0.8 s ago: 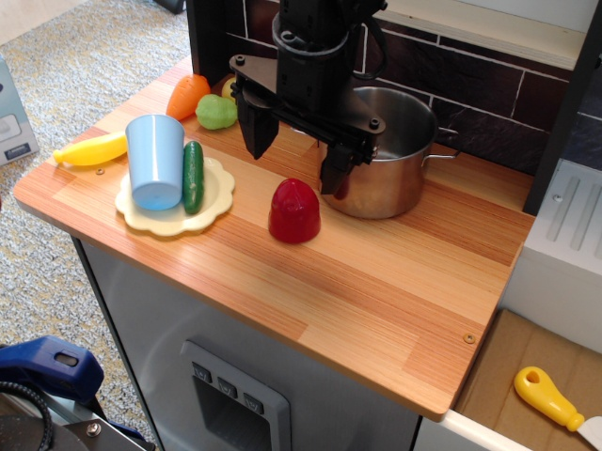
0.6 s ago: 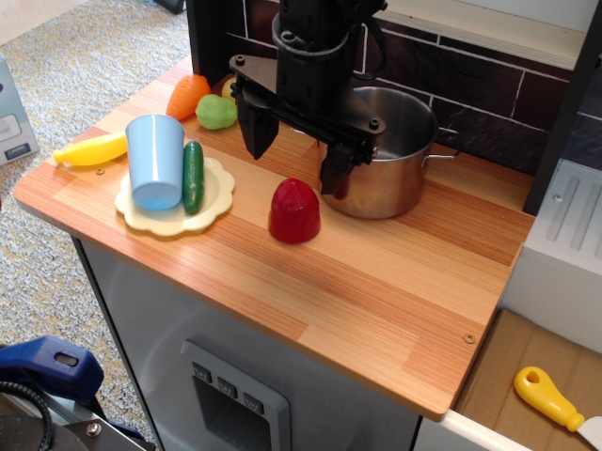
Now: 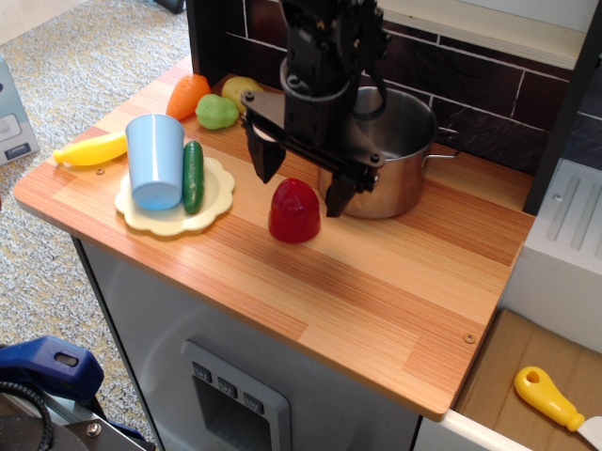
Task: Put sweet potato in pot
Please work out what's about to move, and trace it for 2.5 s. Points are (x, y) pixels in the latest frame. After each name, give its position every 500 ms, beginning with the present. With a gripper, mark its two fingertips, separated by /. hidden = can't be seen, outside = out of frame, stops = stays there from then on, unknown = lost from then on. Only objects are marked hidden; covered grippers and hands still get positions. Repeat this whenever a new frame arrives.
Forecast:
red toy sweet potato: (294, 211) (294, 211) (294, 210) (292, 189) (312, 110) (360, 69)
black robot gripper: (265, 182)/(333, 216) (267, 202)/(331, 231) (266, 215)/(322, 238) (261, 193)/(319, 219) (277, 114)/(340, 148) (328, 71)/(389, 105)

